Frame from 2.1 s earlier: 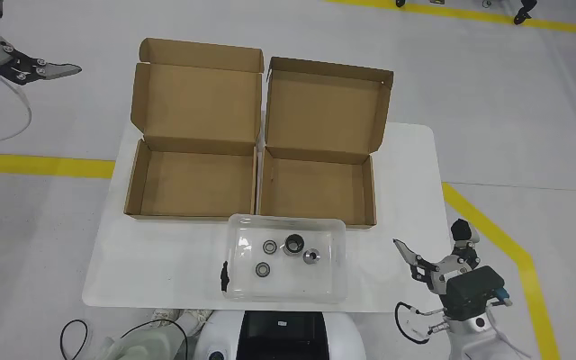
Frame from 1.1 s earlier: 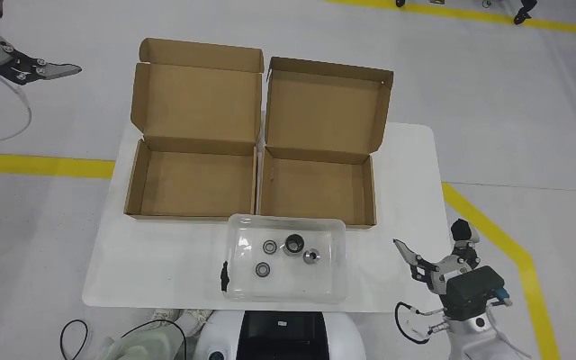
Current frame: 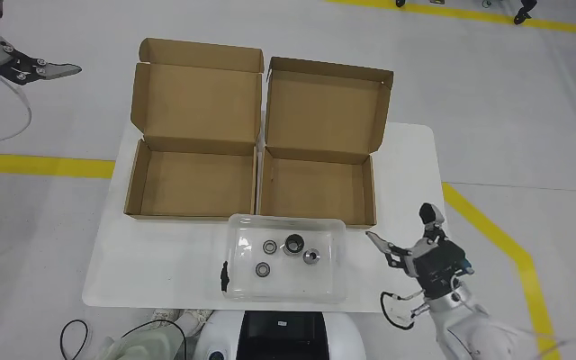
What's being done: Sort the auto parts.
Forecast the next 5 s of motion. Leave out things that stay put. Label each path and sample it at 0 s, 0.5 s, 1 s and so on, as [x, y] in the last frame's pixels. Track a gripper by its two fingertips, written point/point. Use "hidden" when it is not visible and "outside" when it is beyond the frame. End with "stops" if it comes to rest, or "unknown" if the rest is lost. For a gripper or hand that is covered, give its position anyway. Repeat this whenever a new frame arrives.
robot's right gripper: [364, 237]/[424, 203] [329, 232]/[378, 189] [328, 231]/[376, 188] [328, 231]/[376, 188] [304, 251]/[334, 196] [288, 268]/[306, 209] [289, 275]/[302, 227] [289, 269]/[302, 228] [287, 268]/[299, 231] [287, 259]/[294, 238] [283, 255]/[288, 238]

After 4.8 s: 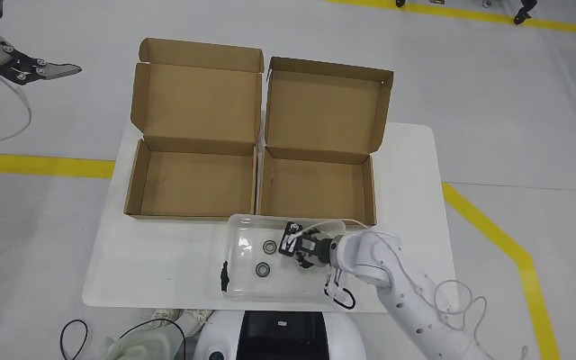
large hollow metal cylinder: [293, 245] [284, 222] [274, 200] [269, 166] [267, 145] [271, 148] [280, 152] [286, 163] [289, 171] [292, 179] [293, 185]
robot's right gripper: [287, 255]/[292, 239] [274, 253]/[278, 234] [262, 228]/[267, 204] [265, 189]/[271, 157] [267, 171]/[274, 131] [269, 176]/[276, 140] [274, 172]/[282, 145] [276, 176]/[286, 158] [284, 184]/[294, 170] [285, 185]/[295, 172] [286, 190]/[295, 178]

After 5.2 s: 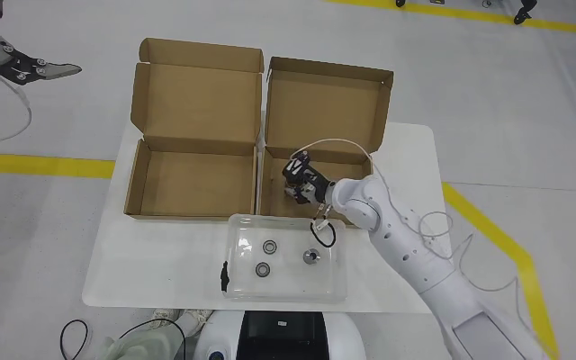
small silver metal cylinder: [311, 256] [311, 256] [311, 256] hidden hidden hidden hidden hidden [309, 255] [295, 252] [272, 238]
robot's right gripper: [285, 191]/[294, 180] [280, 194]/[295, 174] [275, 220]/[290, 183] [284, 250]/[297, 211] [295, 273]/[304, 235] [302, 281]/[310, 247] [304, 276]/[313, 244] [306, 273]/[314, 246] [306, 261]/[309, 253] [288, 259]/[290, 251] [268, 248]/[271, 239]

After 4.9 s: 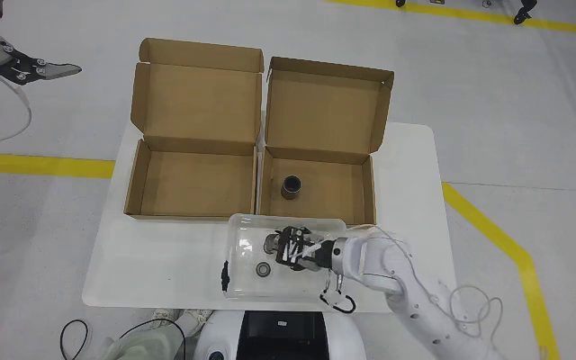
small silver metal cylinder: [275, 243] [260, 217] [249, 193] [244, 179] [251, 170] [271, 162] [295, 163] [308, 169] [313, 176] [315, 183] [315, 186]
robot's right gripper: [273, 252]/[275, 243] [254, 228]/[256, 218] [243, 207]/[246, 195] [237, 192]/[240, 178] [243, 185]/[247, 171] [264, 175]/[268, 163] [290, 173]/[295, 164] [299, 173]/[305, 166] [306, 181]/[312, 175] [309, 189]/[314, 184] [307, 191]/[311, 186]

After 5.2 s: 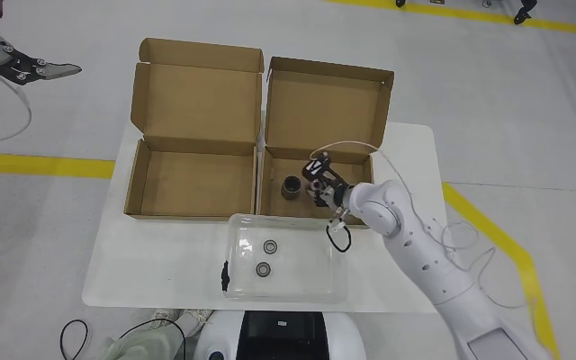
robot's right gripper: [307, 192]/[312, 187] [309, 193]/[314, 188] [299, 200]/[323, 177] [290, 201]/[305, 179] [260, 230]/[271, 200] [255, 237]/[264, 207] [255, 238]/[263, 213] [259, 259]/[264, 234] [267, 264]/[272, 243] stops

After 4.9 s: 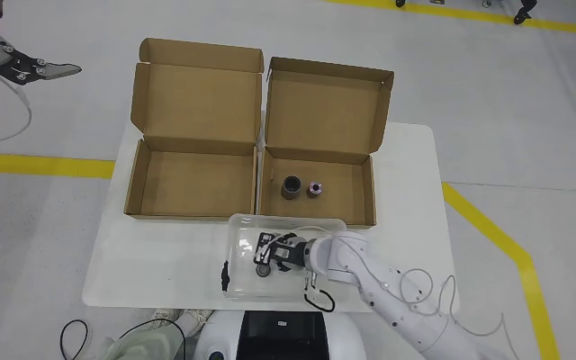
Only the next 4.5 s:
small metal bearing: hidden [270, 247] [269, 246] [262, 244] [260, 240] [253, 228] [241, 211] [225, 187] [223, 179] [224, 178]
robot's right gripper: [267, 262]/[272, 241] [267, 259]/[271, 242] [266, 250]/[267, 244] [259, 253]/[260, 247] [258, 250]/[259, 243] [251, 242]/[253, 233] [242, 226]/[244, 215] [222, 206]/[224, 193] [222, 197]/[224, 184] [222, 197]/[224, 184]

